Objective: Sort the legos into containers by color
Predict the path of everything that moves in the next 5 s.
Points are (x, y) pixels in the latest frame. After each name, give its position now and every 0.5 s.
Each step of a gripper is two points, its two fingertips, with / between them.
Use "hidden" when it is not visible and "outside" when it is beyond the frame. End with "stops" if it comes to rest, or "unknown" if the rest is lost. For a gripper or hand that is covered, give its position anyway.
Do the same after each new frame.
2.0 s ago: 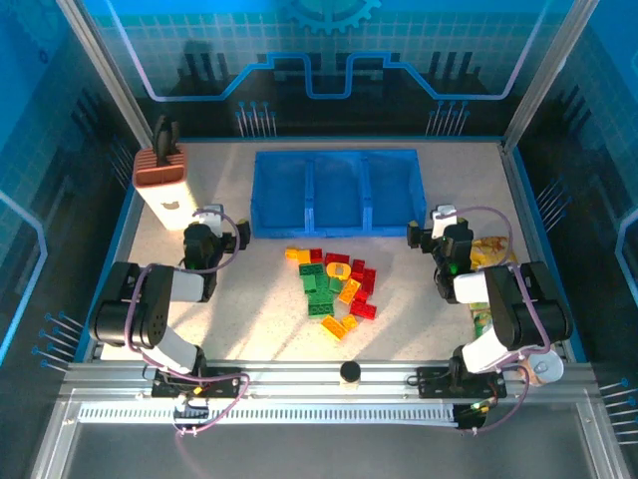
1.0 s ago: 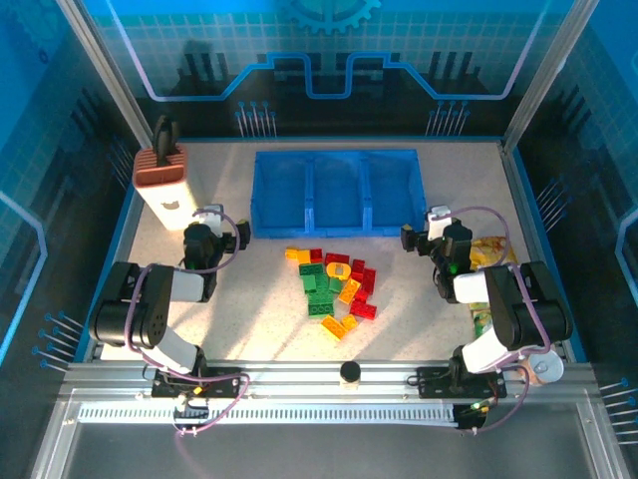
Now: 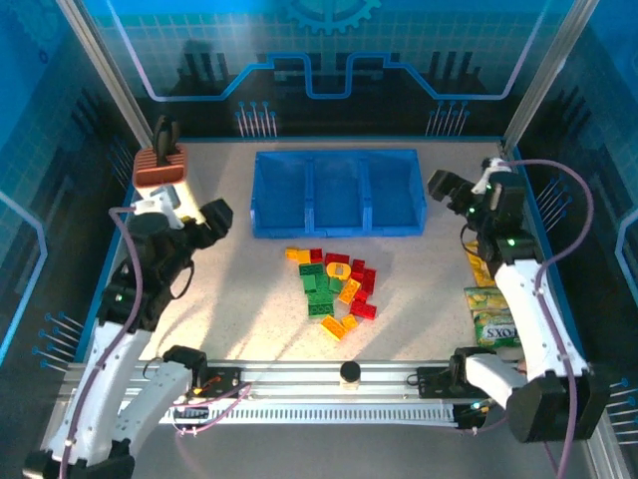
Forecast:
small green square brick: (309, 283) (309, 283) (309, 283) hidden hidden hidden hidden hidden hidden (283, 222) (283, 223)
robot's left gripper: (192, 218)/(224, 203) (247, 275)/(277, 270) (284, 289)/(307, 287) (299, 281)/(318, 279) (301, 279)/(316, 278) (300, 284)/(319, 283) (302, 283)/(313, 283) (288, 252)/(299, 251) (283, 205)/(293, 203) (273, 207)/(296, 204) (253, 228)/(276, 223)
robot's right gripper: (438, 176)/(469, 191) (383, 231)/(414, 235) (370, 270)/(397, 270) (368, 283)/(392, 283) (367, 279)/(391, 280) (367, 281)/(391, 283) (368, 280)/(392, 281) (367, 278)/(390, 279) (364, 283)/(387, 284) (352, 287)/(375, 285) (315, 293)/(341, 285)

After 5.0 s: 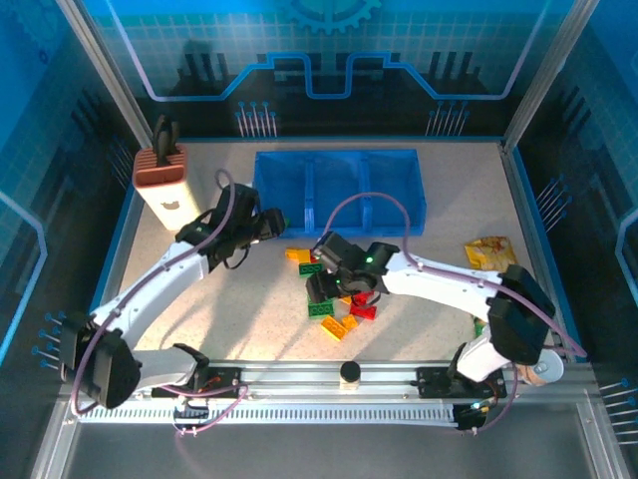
green rectangular brick: (320, 309) hidden hidden hidden hidden hidden hidden hidden hidden hidden (277, 203)
robot's left gripper: (253, 226)/(277, 220) (246, 254)/(270, 248) (241, 255)/(266, 249) (240, 257)/(264, 251) (238, 256)/(263, 250) (234, 256)/(259, 249) (230, 266)/(253, 259) (224, 274)/(248, 267) (229, 279)/(252, 273) (270, 283)/(295, 284) (300, 286)/(324, 294)
robot's right gripper: (316, 292)/(342, 284) (314, 316)/(344, 309) (308, 314)/(338, 308) (311, 315)/(335, 311) (312, 311)/(334, 307) (301, 282)/(323, 277) (267, 231)/(289, 225) (265, 217)/(285, 212) (263, 214)/(292, 207) (309, 214)/(342, 207) (349, 262)/(380, 256)

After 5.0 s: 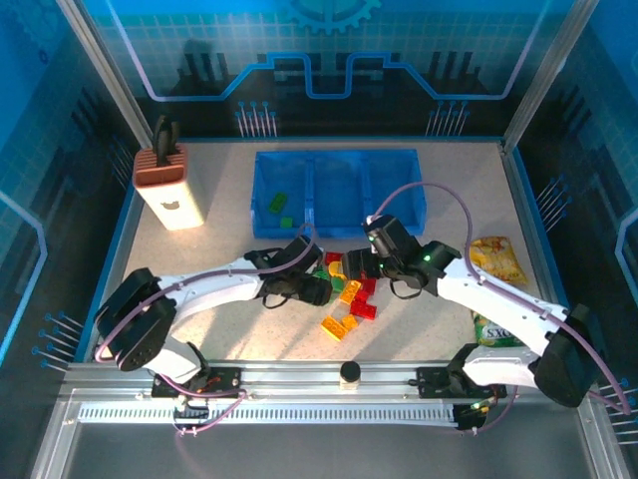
green rectangular brick: (319, 296) hidden hidden hidden hidden hidden (295, 190) stops
yellow rectangular brick: (334, 327) (334, 327) (334, 327) (334, 327) (334, 327) (334, 327) hidden (334, 327) (333, 327) (327, 316) (335, 238)
robot's left gripper: (301, 286)/(324, 294) (311, 293)/(332, 305) (311, 295)/(325, 303) (313, 288)/(323, 293) (270, 231)/(280, 231) (277, 206)/(290, 206) (265, 202)/(290, 201) (241, 222)/(266, 219) (237, 232)/(262, 228) (232, 231)/(257, 228) (246, 264)/(269, 262)
robot's right gripper: (350, 263)/(381, 257) (356, 271)/(387, 266) (356, 269)/(387, 266) (357, 269)/(387, 266) (355, 276)/(383, 270) (341, 312)/(367, 298) (330, 330)/(352, 311) (318, 328)/(336, 310) (322, 327)/(333, 315) (316, 312)/(323, 305) (329, 198)/(338, 195)

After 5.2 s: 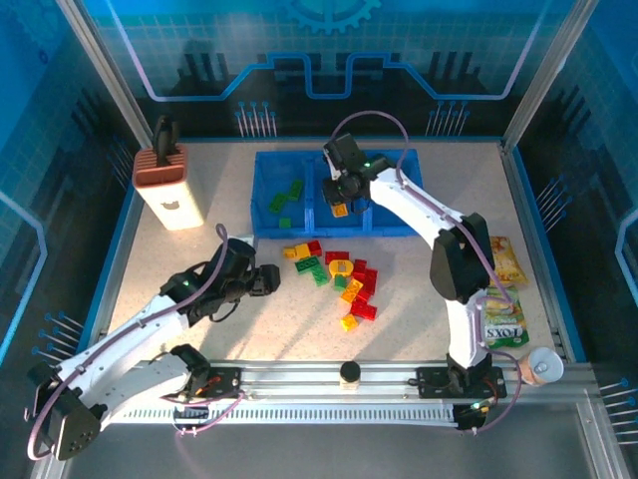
robot's left gripper: (251, 275)/(274, 274) (257, 278)/(280, 276) (264, 267)/(287, 264) (273, 254)/(293, 251) (277, 251)/(295, 248) (282, 247)/(298, 245) (276, 256)/(293, 253) (277, 254)/(291, 253) (279, 250)/(290, 249) (312, 188)/(323, 188) (313, 195)/(339, 196)
robot's right gripper: (331, 195)/(339, 193) (327, 185)/(348, 181) (335, 199)/(357, 194) (364, 246)/(385, 243) (371, 259)/(392, 257) (373, 261)/(393, 260) (376, 259)/(396, 258) (379, 261)/(399, 261) (381, 263)/(402, 263) (385, 268)/(405, 268) (389, 276)/(410, 276)

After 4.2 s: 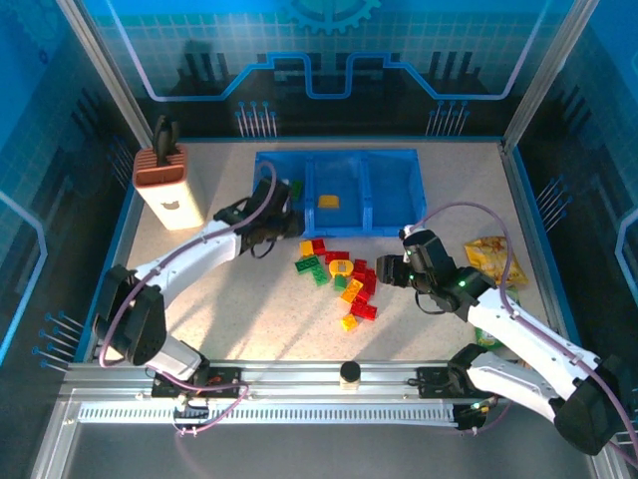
robot's left gripper: (287, 224)/(299, 224) (315, 196)/(329, 195) (312, 191)/(338, 193) (290, 243)/(309, 245) (292, 251)/(310, 253) (295, 245)/(314, 246) (297, 244)/(315, 244) (293, 253)/(309, 254) (294, 251)/(305, 251) (319, 202)/(331, 203) (320, 200)/(345, 204)
robot's right gripper: (382, 264)/(402, 263) (390, 273)/(410, 273) (388, 277)/(409, 276) (383, 278)/(403, 278) (380, 279)/(401, 278) stops

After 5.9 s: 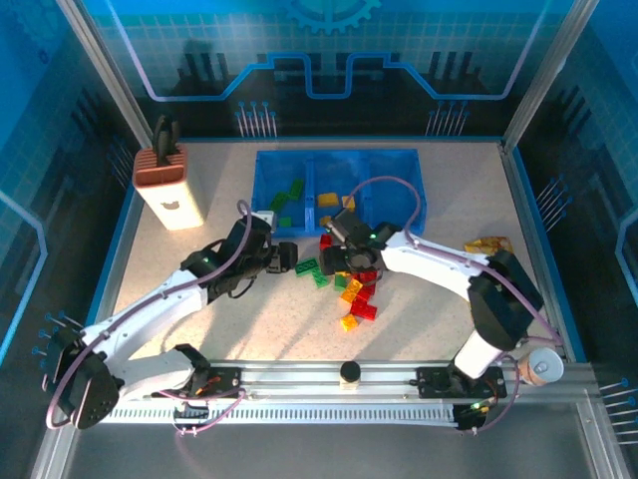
yellow rounded brick: (341, 267) (341, 267) (340, 267) (338, 268) (341, 251) (345, 234) (348, 217) stops
robot's left gripper: (267, 249)/(292, 251) (263, 254)/(287, 255) (262, 253)/(286, 254) (260, 255)/(284, 256) (258, 257)/(282, 258) (260, 271)/(282, 272) (263, 276)/(286, 277) (274, 276)/(298, 278) (291, 263)/(315, 269) (296, 260)/(315, 264) (289, 265)/(304, 267)
robot's right gripper: (329, 265)/(357, 262) (330, 269)/(357, 266) (327, 268)/(353, 266) (327, 269)/(347, 267) (327, 241)/(347, 239) (333, 214)/(352, 212) (331, 215)/(359, 213) (349, 262)/(375, 259) (360, 276)/(385, 276) (361, 277)/(386, 277) (360, 287)/(385, 285)

